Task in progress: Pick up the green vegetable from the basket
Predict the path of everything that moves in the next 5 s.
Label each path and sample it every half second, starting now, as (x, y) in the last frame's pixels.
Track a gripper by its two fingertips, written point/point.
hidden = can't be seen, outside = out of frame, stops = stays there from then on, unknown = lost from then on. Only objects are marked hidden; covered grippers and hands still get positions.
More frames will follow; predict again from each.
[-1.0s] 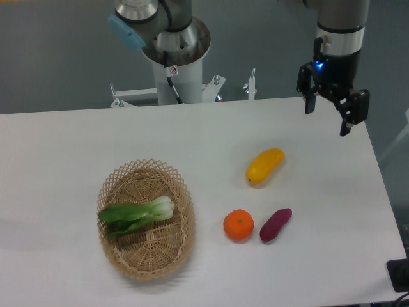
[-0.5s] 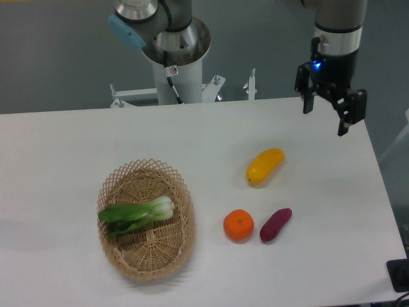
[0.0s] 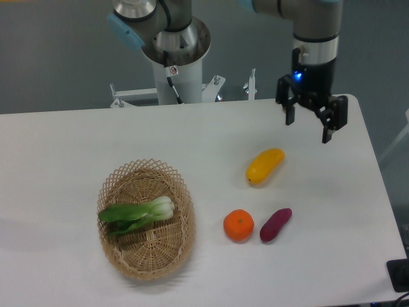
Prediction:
green bok choy: (136, 214) (136, 214) (136, 214) (136, 214) (136, 214) (136, 214) (136, 214) (136, 217) (137, 221) (145, 223) (183, 222)
gripper: (325, 141)/(291, 125) (287, 162)/(253, 146) (261, 175)/(230, 155) (223, 192)/(205, 166) (192, 203)/(171, 178) (172, 213)/(151, 188) (163, 221)/(143, 197) (162, 224)/(143, 202) (157, 221)/(148, 210) (158, 223)/(149, 212) (200, 222)/(188, 212)

